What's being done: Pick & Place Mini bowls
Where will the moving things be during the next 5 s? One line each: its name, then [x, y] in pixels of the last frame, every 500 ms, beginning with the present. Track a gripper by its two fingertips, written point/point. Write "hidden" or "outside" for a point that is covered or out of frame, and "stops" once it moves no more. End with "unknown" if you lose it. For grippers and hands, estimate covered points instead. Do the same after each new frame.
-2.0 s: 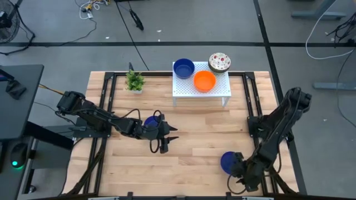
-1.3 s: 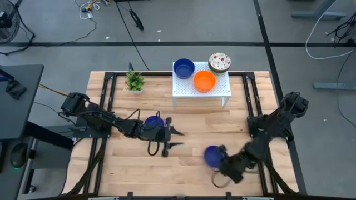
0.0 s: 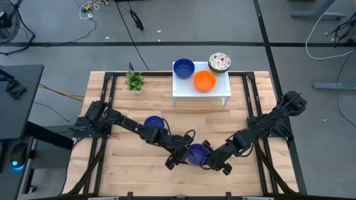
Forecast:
blue mini bowl: [197, 154] [194, 157] [189, 138] [189, 72] [182, 57] [184, 62] [184, 66] stops
robot's left gripper: [194, 157]/[188, 165] [188, 165]/[187, 166] [185, 151]/[185, 151] [192, 88]/[192, 88] [187, 67]/[187, 67] [189, 72]/[189, 73] [188, 71]/[188, 72] [189, 71]/[191, 76] [188, 71]/[188, 71] [176, 96]/[176, 96] [156, 123]/[156, 124]
robot's right gripper: [205, 164]/[205, 164] [202, 166]/[200, 164] [209, 165]/[205, 157] stops

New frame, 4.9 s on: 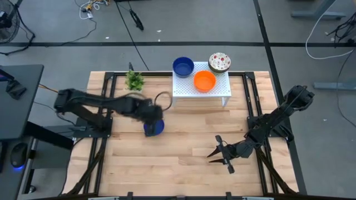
blue mini bowl: [154, 126] [154, 126] [154, 126] [160, 124] [178, 102] [188, 68] [182, 58] [182, 61] [181, 64] stops
robot's left gripper: [158, 118]/[158, 118] [155, 138]/[154, 142] [155, 134]/[154, 141] [156, 137]/[155, 138] [176, 117]/[176, 117] [193, 76]/[193, 76] [182, 70]/[182, 70] [182, 70]/[182, 71] [183, 68]/[184, 72] [160, 66]/[162, 68] [169, 64]/[169, 64]

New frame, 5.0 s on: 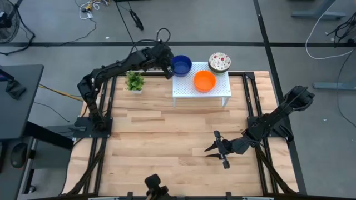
robot's left gripper: [169, 64]/[169, 64] [172, 62]/[172, 62] [160, 77]/[160, 77] [163, 98]/[163, 98] [163, 99]/[163, 99] [163, 99]/[163, 99] [163, 99]/[163, 100] [163, 99]/[163, 100] [161, 99]/[161, 100] [146, 99]/[146, 99] [140, 107]/[140, 107]
robot's right gripper: [206, 156]/[204, 151] [206, 156]/[204, 151] [207, 160]/[206, 156] [205, 146]/[205, 145] [214, 118]/[214, 118] [226, 110]/[226, 110] [227, 110]/[227, 110] [224, 110]/[224, 110] [223, 112]/[223, 112] [222, 109]/[222, 109] [222, 110]/[222, 109]

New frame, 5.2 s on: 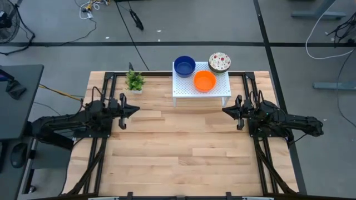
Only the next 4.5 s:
robot's left gripper: [140, 108]/[140, 108] [142, 113]/[142, 114] [140, 114]/[140, 114] [140, 112]/[140, 112] [138, 113]/[138, 114] [138, 112]/[138, 112] [138, 110]/[138, 111] [139, 116]/[139, 116] stops
robot's right gripper: [222, 110]/[222, 109] [222, 110]/[222, 109] [222, 110]/[222, 109] [222, 110]/[222, 109] [223, 119]/[223, 118] stops

